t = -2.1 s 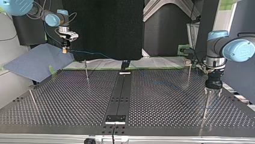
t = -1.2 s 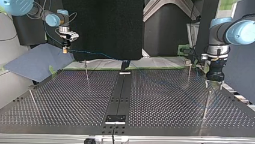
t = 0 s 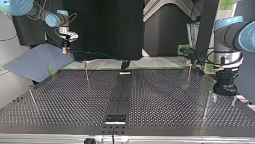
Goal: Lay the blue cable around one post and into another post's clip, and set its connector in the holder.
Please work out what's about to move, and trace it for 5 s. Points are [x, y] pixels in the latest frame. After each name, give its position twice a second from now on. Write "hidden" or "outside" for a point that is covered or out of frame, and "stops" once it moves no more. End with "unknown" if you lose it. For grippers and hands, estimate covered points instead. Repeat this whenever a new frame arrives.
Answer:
robot's left gripper: [224, 102] [222, 107] [222, 108] [215, 96] [213, 90] [213, 83] [215, 74] [215, 68] [215, 68] [215, 68] [198, 67]

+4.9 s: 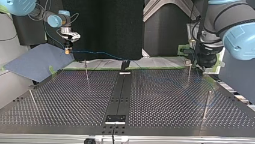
robot's left gripper: [204, 68] [177, 62] [159, 51] [146, 44] [138, 34] [128, 31] [122, 28] [119, 39] [114, 46] [109, 52] [106, 53]

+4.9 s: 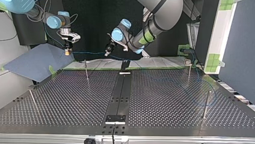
robot's left gripper: [106, 53] [105, 56] [109, 53] [111, 55] [112, 55] [112, 57] [113, 59] [112, 59] [112, 58] [110, 58] [108, 57]

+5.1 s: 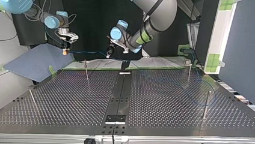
blue cable: [152, 79] [150, 78] [149, 77] [147, 76] [147, 77] [147, 77] [147, 77] [147, 78] stops
robot's left gripper: [107, 57] [104, 56] [101, 55] [97, 57] [98, 59] [98, 59] [98, 60] [100, 62] [99, 62] [98, 64] [99, 66]
robot's right gripper: [66, 52] [60, 53] [55, 55] [54, 57] [53, 59] [53, 59] [52, 60] stops

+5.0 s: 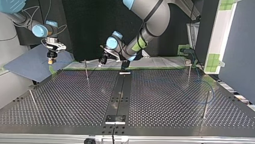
robot's left gripper: [99, 66] [100, 66] [103, 65] [99, 63] [100, 56] [93, 49] [88, 50] [90, 52] [93, 52] [96, 51] [96, 52]
robot's right gripper: [52, 61] [53, 62] [53, 62] [55, 62] [56, 62] stops

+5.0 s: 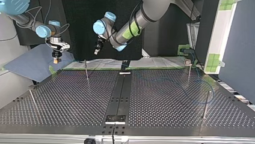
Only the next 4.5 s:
robot's left gripper: [96, 52] [97, 52] [98, 51] [99, 54] [105, 63] [107, 65] [111, 63] [116, 58] [122, 56] [125, 48]

